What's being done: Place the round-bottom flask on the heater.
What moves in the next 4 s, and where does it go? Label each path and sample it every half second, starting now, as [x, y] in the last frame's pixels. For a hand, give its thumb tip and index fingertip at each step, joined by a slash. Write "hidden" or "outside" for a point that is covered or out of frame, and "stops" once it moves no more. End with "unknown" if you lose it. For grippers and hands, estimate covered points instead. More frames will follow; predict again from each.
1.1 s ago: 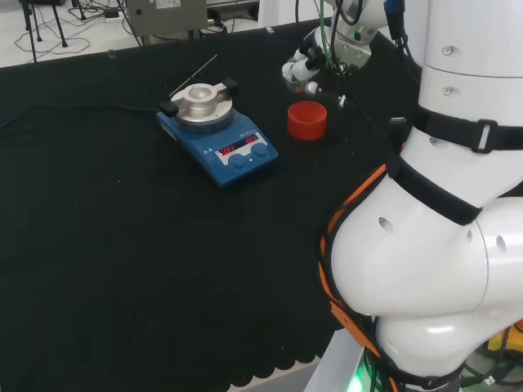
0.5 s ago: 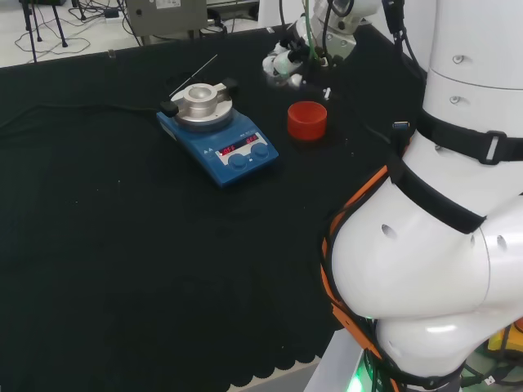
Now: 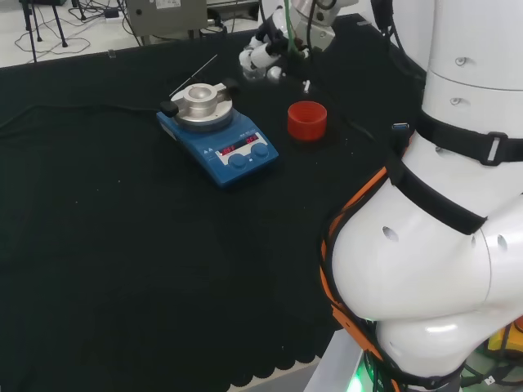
clear glass round-bottom flask: [253, 69] [233, 65] [213, 67] [201, 76] [199, 83] [199, 86] stops
white and black robot hand: [257, 60]/[244, 59] [236, 54]/[224, 54] [216, 56]/[203, 56] [203, 64]/[191, 66] [202, 69]/[191, 73] [206, 72]/[194, 76] stops

